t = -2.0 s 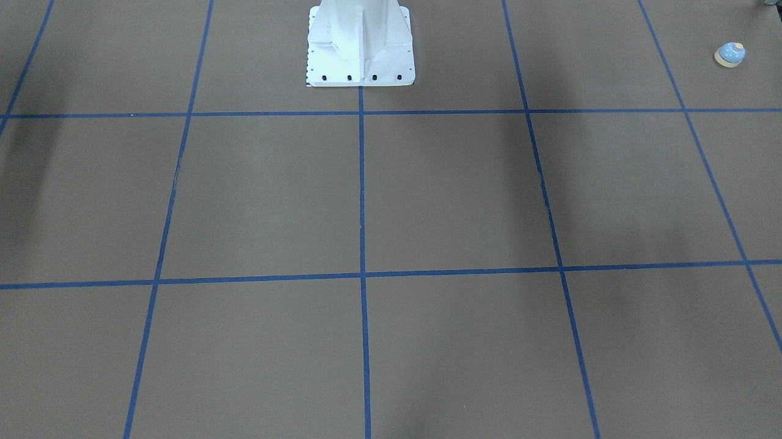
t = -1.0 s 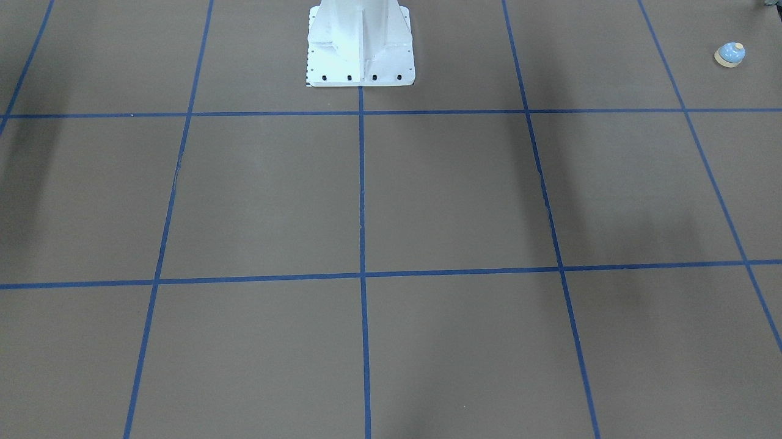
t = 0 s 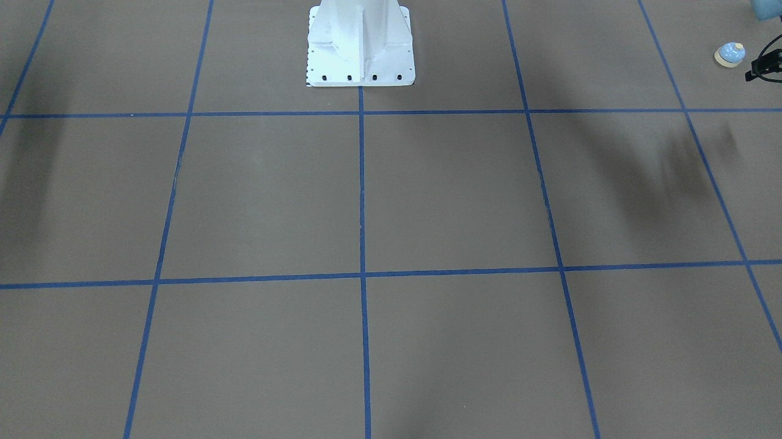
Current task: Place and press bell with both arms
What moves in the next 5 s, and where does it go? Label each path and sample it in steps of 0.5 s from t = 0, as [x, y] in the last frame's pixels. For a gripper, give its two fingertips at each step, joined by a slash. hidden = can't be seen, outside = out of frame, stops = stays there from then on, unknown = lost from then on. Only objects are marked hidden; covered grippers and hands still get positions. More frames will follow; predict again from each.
robot's left gripper: outside/[749, 76] [774, 50]/[740, 48] [768, 42]/[737, 39] [754, 44]/[727, 44] [754, 50]/[728, 52] [753, 52]/[727, 55] [750, 52]/[725, 54] [749, 51]/[725, 54] [749, 51]/[725, 53] [748, 52]/[724, 53] [741, 54]/[724, 54]

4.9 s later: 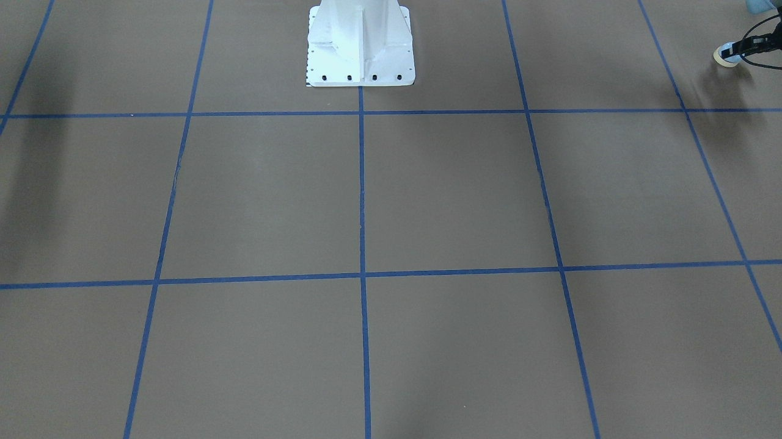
small blue bell: [727, 55] [723, 59] [711, 65] [698, 71] [613, 101] [520, 133] [427, 166] [390, 180] [366, 191] [361, 195] [360, 196]
robot's left gripper: [741, 54]/[724, 54] [736, 59]/[721, 58] [724, 65]/[709, 63] [711, 71]/[694, 70] [657, 106]/[635, 107] [542, 131]/[516, 135] [440, 161]/[412, 165] [388, 187]/[361, 193] [379, 191]/[352, 195] [379, 191]/[350, 196] [379, 190]/[345, 196]

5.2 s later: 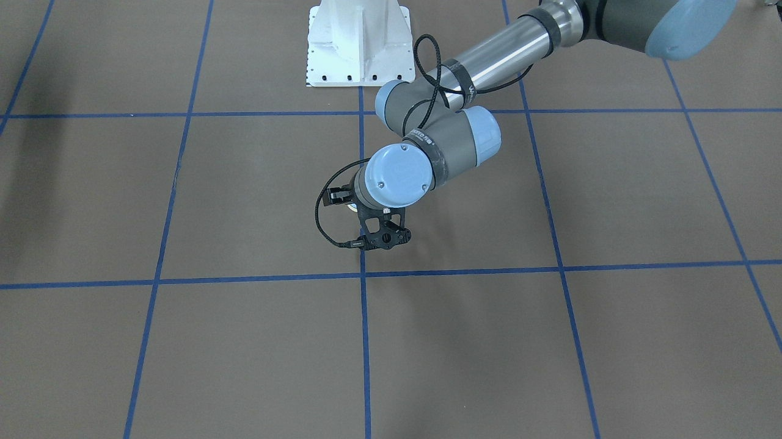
robot's left gripper: [382, 191]/[340, 197] [439, 202]/[395, 206] [572, 212]/[529, 208] [681, 194]/[637, 188] [708, 177]/[663, 173] [711, 171]/[666, 167] [716, 168]/[670, 165] [716, 165]/[670, 162] [717, 161]/[671, 157] [731, 149]/[685, 143] [778, 131]/[730, 124]
robot's right gripper: outside outside [140, 179]/[91, 185] [286, 169]/[278, 169] [342, 178]/[342, 178] [366, 185]/[366, 185] [365, 189]/[365, 189] [362, 191]/[362, 191] [319, 182]/[319, 182] [167, 176]/[166, 176] outside

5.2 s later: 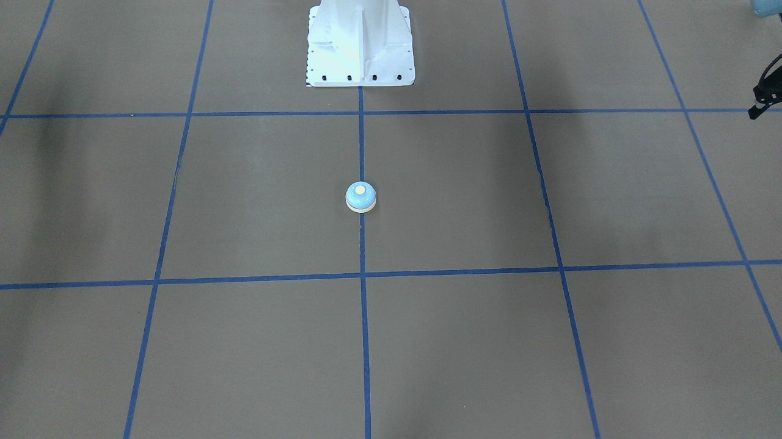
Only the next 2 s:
robot's left gripper: outside/[751, 117] outside/[773, 108] outside stops

